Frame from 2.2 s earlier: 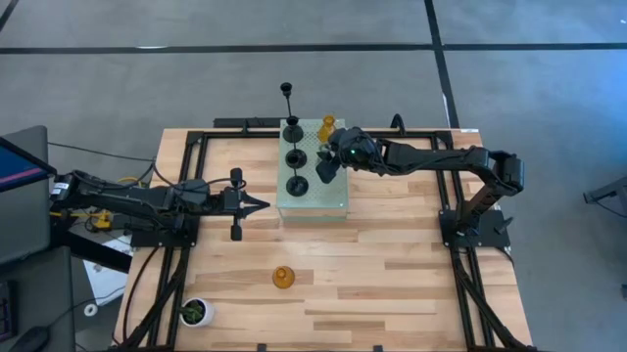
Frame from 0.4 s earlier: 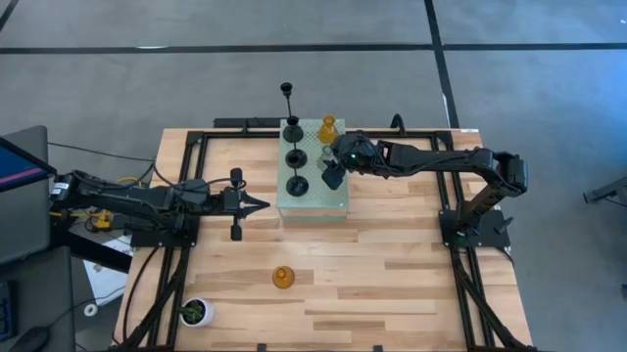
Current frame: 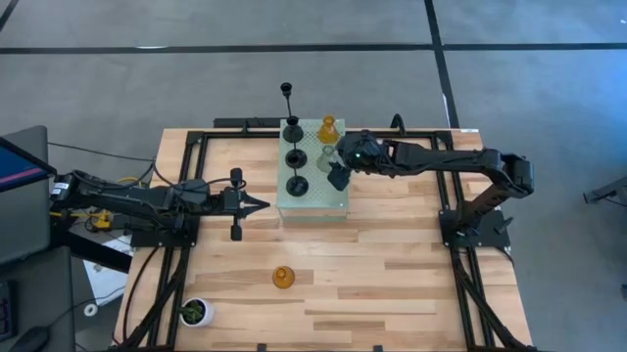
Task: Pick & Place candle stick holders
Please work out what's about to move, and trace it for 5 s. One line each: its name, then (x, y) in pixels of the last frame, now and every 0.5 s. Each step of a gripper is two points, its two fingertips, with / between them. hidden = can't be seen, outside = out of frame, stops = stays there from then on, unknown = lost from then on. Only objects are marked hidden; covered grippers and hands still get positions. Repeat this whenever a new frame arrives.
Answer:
amber glass candle holder: (283, 277) (283, 277) (283, 277) (283, 277) (284, 277) (293, 273) (314, 264) (321, 261) stops
robot's left gripper: (270, 204)/(270, 205) (270, 206)/(270, 206) (270, 246)/(269, 246) (263, 271)/(263, 271) (268, 274)/(268, 274) (288, 279)/(288, 279) (313, 273)/(313, 273) (319, 279)/(319, 279) (288, 270)/(288, 270) (276, 265)/(276, 265) (277, 265)/(276, 265)
robot's right gripper: (329, 163)/(338, 151) (355, 188)/(361, 176) (362, 207)/(362, 206) (351, 217)/(351, 217) (340, 246)/(340, 246) (339, 256)/(339, 256) (340, 262)/(340, 262) stops

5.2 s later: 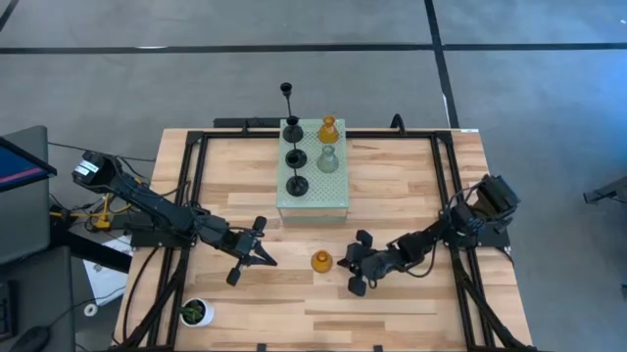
amber glass candle holder: (321, 261) (321, 261) (321, 261) (321, 261) (319, 261) (320, 256) (322, 248) (323, 217) (326, 193) (328, 189) (329, 189)
robot's right gripper: (337, 263)/(337, 263) (335, 258)/(335, 257) (326, 269)/(329, 250) (317, 265)/(321, 243) (308, 270)/(312, 250) (308, 264)/(310, 254) (310, 255)/(312, 248) (313, 211)/(316, 204) (316, 181)/(320, 176) stops

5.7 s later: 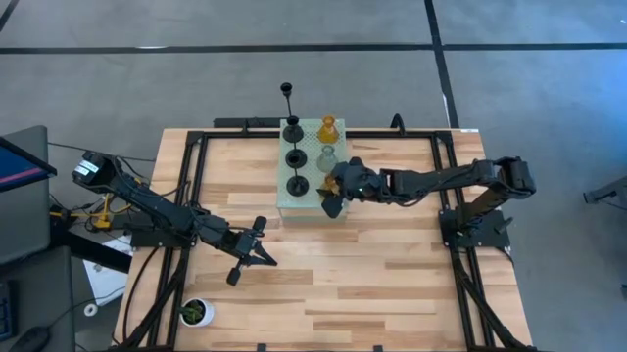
robot's left gripper: (277, 265)/(276, 265) (277, 265)/(276, 265) (276, 265)/(276, 266) (275, 264)/(275, 264) (281, 221)/(281, 221) (277, 198)/(277, 198) stops
robot's right gripper: (317, 189)/(326, 177) (325, 178)/(334, 165) (344, 199)/(347, 188) (353, 204)/(353, 203) (359, 188)/(359, 188) (371, 178)/(371, 178) (388, 172)/(388, 172) (400, 170)/(400, 170) (409, 169)/(409, 169) (410, 172)/(410, 172) (398, 182)/(398, 182)

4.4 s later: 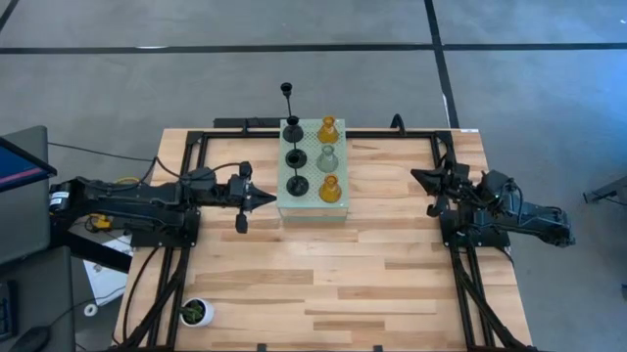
robot's left gripper: (276, 198)/(276, 199) (276, 198)/(276, 198) (276, 198)/(276, 198) (276, 198)/(276, 198) (275, 199)/(275, 200) (257, 198)/(257, 199) (246, 201)/(246, 201) (249, 205)/(248, 205) (252, 211)/(252, 212) (253, 215)/(253, 216) (254, 218)/(254, 218)
robot's right gripper: (411, 171)/(411, 171) (401, 179)/(401, 179) (394, 193)/(394, 193) (393, 200)/(393, 200) stops

